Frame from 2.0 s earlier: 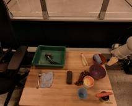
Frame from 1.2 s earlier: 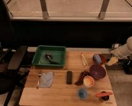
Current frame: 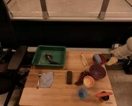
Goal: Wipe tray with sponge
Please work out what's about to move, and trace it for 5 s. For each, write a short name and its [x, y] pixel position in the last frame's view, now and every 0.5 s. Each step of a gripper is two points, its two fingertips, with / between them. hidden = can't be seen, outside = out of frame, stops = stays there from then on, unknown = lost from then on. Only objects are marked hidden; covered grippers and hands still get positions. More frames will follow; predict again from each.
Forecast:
blue sponge: [98, 59] [98, 59] [98, 59] [98, 59] [98, 59] [98, 59] [98, 59] [100, 55] [94, 52] [89, 50] [87, 50]
robot's right gripper: [108, 64]/[110, 54] [105, 63]/[108, 52] [101, 61]/[104, 51] [98, 61]/[101, 52] [96, 61]/[99, 52] [96, 61]/[98, 53] [97, 58]/[98, 55] [100, 53]/[101, 53] [95, 48]/[96, 47] [89, 48]/[90, 47] [89, 48]/[89, 47]

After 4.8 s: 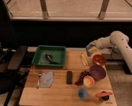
blue sponge: [89, 50] [84, 49] [72, 48] [64, 47] [60, 47] [58, 47] [56, 48] [56, 51] [58, 53] [59, 54] [59, 54]
robot's right gripper: [89, 48]/[90, 47] [85, 48]/[85, 47] [72, 47]/[72, 46] [60, 46]/[60, 46] [60, 46]/[60, 46] [57, 46]/[57, 46] [56, 48]/[56, 47] [55, 51]/[55, 50] [57, 52]/[57, 52] [58, 53]/[58, 52] [58, 53]/[58, 53]

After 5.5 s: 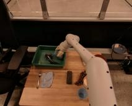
blue sponge: [58, 55] [57, 55] [57, 55] [59, 55] [57, 55] [55, 55] [57, 55] [58, 54] [55, 54] [58, 55] [59, 53]
robot's right gripper: [57, 53]/[57, 53] [56, 53]/[55, 52] [56, 56]/[56, 55] [58, 54]/[58, 54] [55, 53]/[55, 53] [54, 55]/[53, 54] [56, 56]/[56, 55] [57, 53]/[57, 53] [54, 53]/[54, 53] [57, 55]/[57, 55] [58, 53]/[58, 52]

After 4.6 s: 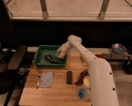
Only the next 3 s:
blue sponge: [59, 55] [58, 53] [55, 54] [59, 55] [58, 53] [55, 53] [57, 55]
robot's right gripper: [58, 55]/[58, 54] [57, 52]/[57, 52] [54, 54]/[54, 53] [58, 55]/[58, 55] [57, 52]/[57, 51] [54, 53]/[54, 53] [57, 55]/[57, 54]

